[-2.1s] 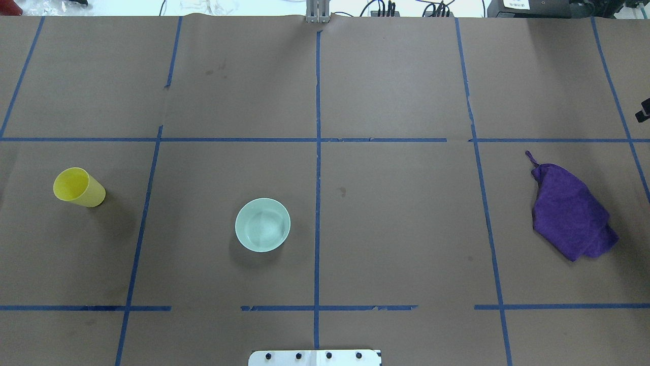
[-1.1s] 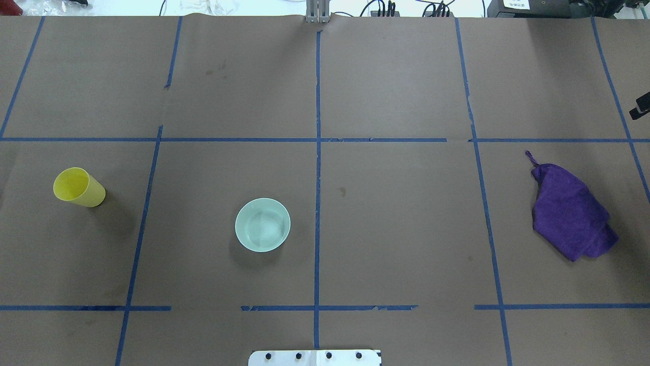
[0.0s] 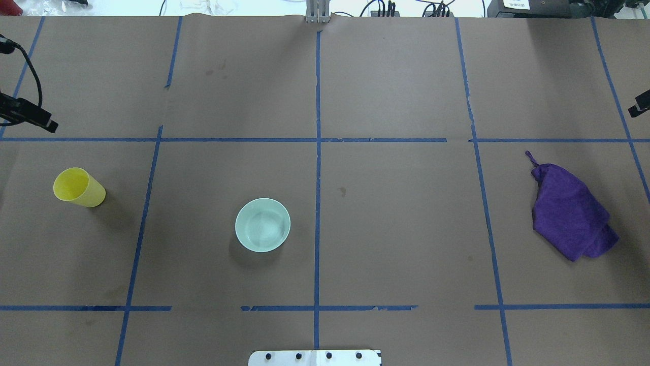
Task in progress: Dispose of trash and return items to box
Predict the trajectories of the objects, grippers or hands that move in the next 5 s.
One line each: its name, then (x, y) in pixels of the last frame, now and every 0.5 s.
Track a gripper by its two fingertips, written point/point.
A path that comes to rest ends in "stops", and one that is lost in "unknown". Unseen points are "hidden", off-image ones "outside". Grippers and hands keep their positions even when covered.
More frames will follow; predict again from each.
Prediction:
yellow cup: (79, 188) (79, 188) (79, 188) (73, 182) (66, 173) (61, 168) hidden hidden hidden hidden hidden
robot's left gripper: (17, 120)/(52, 129) (40, 156)/(74, 163) (45, 172)/(79, 179) (50, 181)/(83, 188) (70, 190)/(76, 191) (21, 146)/(22, 146) outside outside outside outside outside
robot's right gripper: (629, 117)/outside (629, 117)/outside (628, 117)/outside (626, 118)/outside (627, 119)/outside (628, 121)/outside (622, 130)/outside (593, 138)/(629, 134) (586, 146)/(622, 143) (574, 157)/(610, 156) (558, 183)/(595, 183)

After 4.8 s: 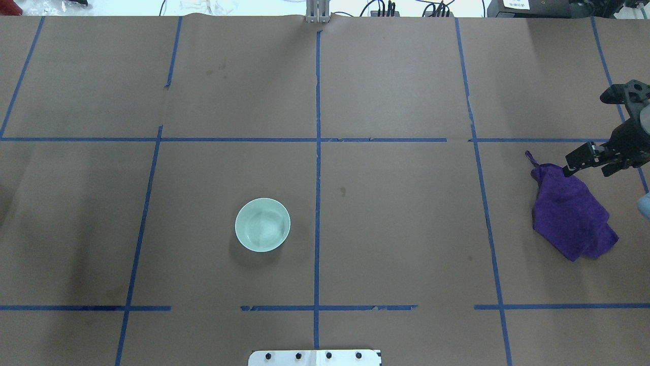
pale green bowl: (262, 225) (262, 225) (262, 225) (262, 225) (262, 225) (262, 225) (262, 225) (262, 225) (262, 223) (263, 222) (264, 208)
purple cloth: (572, 211) (572, 211) (572, 211) (572, 211) (572, 211) (585, 197) (607, 173) (626, 151) hidden hidden hidden
robot's left gripper: outside outside (36, 108)/(71, 107) (89, 123)/(123, 119) (121, 134)/(155, 128) (165, 156)/(200, 148) (210, 204)/(244, 196) (217, 227)/(252, 220) (224, 229)/(255, 223) (237, 228)/(245, 227) (242, 220)/(243, 220)
robot's right gripper: (563, 175)/(600, 174) (551, 196)/(588, 193) (550, 209)/(587, 205) (551, 214)/(586, 211) (560, 217)/(576, 216) (565, 213)/(568, 213) (591, 184)/(594, 184) (643, 141)/(646, 142) outside outside outside

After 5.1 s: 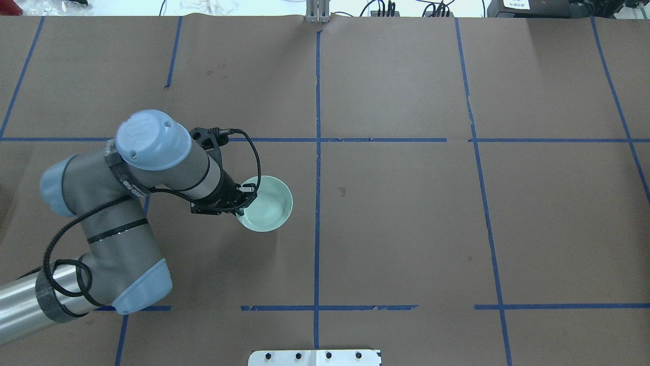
pale green bowl: (264, 203) (209, 126) (98, 85) hidden hidden hidden hidden hidden hidden hidden hidden
robot's left gripper: (240, 213)/(241, 213) (190, 135)/(191, 135) (85, 81)/(87, 81) outside outside outside outside outside outside outside outside

